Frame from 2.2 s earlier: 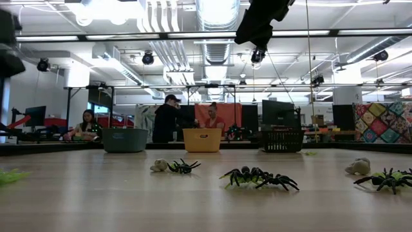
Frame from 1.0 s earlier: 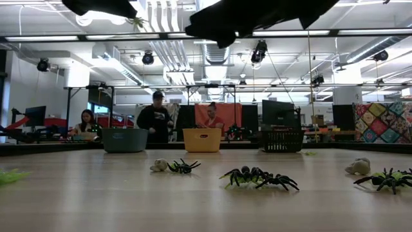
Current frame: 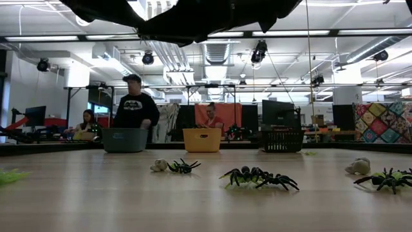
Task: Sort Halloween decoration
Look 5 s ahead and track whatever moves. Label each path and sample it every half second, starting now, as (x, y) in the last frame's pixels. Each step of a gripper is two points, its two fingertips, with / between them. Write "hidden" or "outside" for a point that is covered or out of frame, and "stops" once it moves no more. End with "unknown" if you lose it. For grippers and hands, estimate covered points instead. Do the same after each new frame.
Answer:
green toy spider: (140, 32) (144, 41) (160, 59) (220, 97) (262, 114) hidden hidden hidden hidden hidden hidden
robot's left gripper: (142, 25)/(142, 25) (143, 29)/(143, 29) (131, 37)/(130, 36) (124, 44)/(122, 44) (122, 47)/(120, 46) (122, 47)/(120, 47) (122, 47)/(120, 47) (123, 45)/(122, 44) (128, 39)/(126, 35) (117, 67)/(108, 67) (132, 103)/(126, 112)
robot's right gripper: (141, 31)/(139, 34) (142, 38)/(142, 38) (156, 57)/(156, 57) (233, 98)/(233, 98) (269, 114)/(269, 114) (270, 120)/(270, 120) (269, 116)/(269, 116) (259, 89)/(259, 89) (257, 74)/(257, 75) (270, 78)/(269, 79) (268, 56)/(267, 59)

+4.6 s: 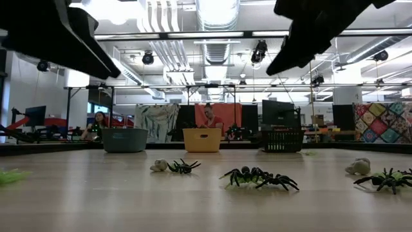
small toy skull: (159, 166) (159, 166) (159, 166) (159, 166) (160, 165) (160, 165) (158, 150) (146, 93) (131, 82) (125, 118) hidden
robot's left gripper: (117, 73)/(107, 75) (140, 108)/(137, 117) (156, 143)/(157, 157) (161, 152)/(163, 167) (160, 156)/(161, 166) (161, 162)/(161, 166) (157, 155)/(158, 158) (147, 80)/(147, 81) (130, 81)/(131, 81) (125, 117)/(126, 117) (124, 130)/(125, 130)
robot's right gripper: (269, 73)/(268, 75) (269, 54)/(269, 57) (272, 51)/(272, 54) (272, 51)/(272, 54) (272, 51)/(272, 54) (272, 51)/(272, 54) (274, 50)/(273, 53) (274, 49)/(273, 52) (271, 47)/(270, 50) (261, 57)/(261, 58) (258, 55)/(258, 56)

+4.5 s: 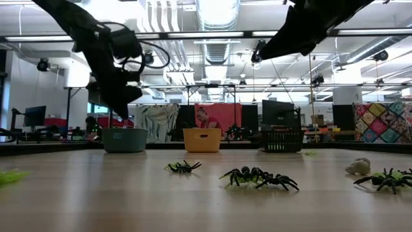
small toy skull: (362, 164) (362, 164) (362, 164) (362, 164) (362, 164) (362, 164) (362, 164) (362, 164) (362, 164) (355, 160) (322, 147)
robot's left gripper: (125, 117)/(126, 117) (124, 130)/(125, 130) (123, 129)/(126, 131) (130, 113)/(135, 115) (160, 68)/(164, 64) (166, 56)/(168, 51) (167, 60)/(170, 56) (167, 60)/(170, 56) (167, 60)/(170, 56) (167, 60)/(170, 56) (169, 52)/(171, 46)
robot's right gripper: (261, 57)/(261, 58) (258, 55)/(258, 56) (258, 55)/(258, 56) (256, 46)/(257, 49) (253, 32)/(254, 37) (295, 85)/(296, 88) (369, 118)/(363, 118) (383, 139)/(365, 138) (377, 166)/(356, 159) (368, 171)/(360, 168) (333, 150)/(332, 150)

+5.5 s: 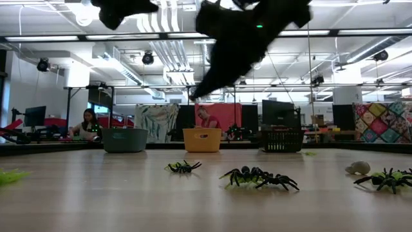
small toy skull: (193, 97) (158, 86) (131, 96) hidden hidden hidden hidden hidden hidden hidden hidden
robot's left gripper: (158, 10)/(157, 1) outside outside outside outside outside outside outside outside outside outside
robot's right gripper: (194, 100)/(194, 100) (158, 85)/(158, 85) (133, 94)/(133, 94) (126, 110)/(126, 110) (126, 110)/(128, 111) (124, 97)/(129, 99) (183, 77)/(185, 79) (241, 55)/(243, 59) (297, 79)/(299, 82) (319, 103)/(325, 103) (306, 128)/(314, 128)

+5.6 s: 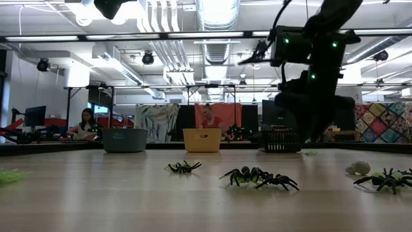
green toy spider: (310, 153) (310, 153) (310, 153) (309, 150) (303, 130) (276, 97) (279, 110) hidden hidden hidden hidden
robot's left gripper: outside outside outside outside outside outside outside outside outside (146, 18)/(145, 8) (126, 62)/(123, 50)
robot's right gripper: (303, 143)/(313, 141) (302, 145)/(311, 143) (306, 155)/(316, 153) (311, 156)/(313, 155) (304, 137)/(304, 137) (270, 90)/(270, 90) (279, 107)/(279, 107) (282, 120)/(284, 121) (272, 115)/(280, 117) (264, 97)/(269, 100) (264, 79)/(268, 83)

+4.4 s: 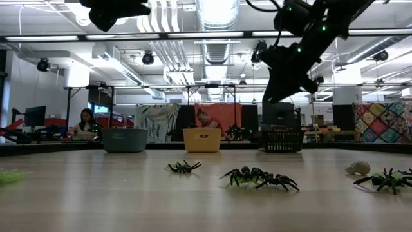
green toy spider: (8, 177) (8, 177) (8, 177) (8, 177) (8, 177) (8, 177) (6, 175) (16, 173) (24, 173) stops
robot's left gripper: (149, 11)/(147, 1) (131, 50)/(129, 38) (78, 111)/(76, 99) (42, 142)/(41, 133) (13, 146)/outside (13, 132)/(1, 134) (16, 164)/(16, 164) (36, 166)/(36, 166) (23, 152)/(19, 152) (38, 143)/(4, 150) (37, 152)/(6, 159)
robot's right gripper: (265, 101)/(270, 103) (263, 81)/(266, 85) (269, 76)/(271, 80) (269, 76)/(271, 80) (269, 76)/(271, 80) (269, 77)/(271, 81) (269, 78)/(271, 82) (266, 76)/(267, 79) stops

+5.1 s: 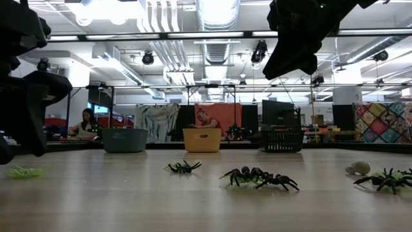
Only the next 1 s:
robot's left gripper: (37, 154)/(6, 161) (37, 161)/(8, 169) (33, 175)/(11, 183)

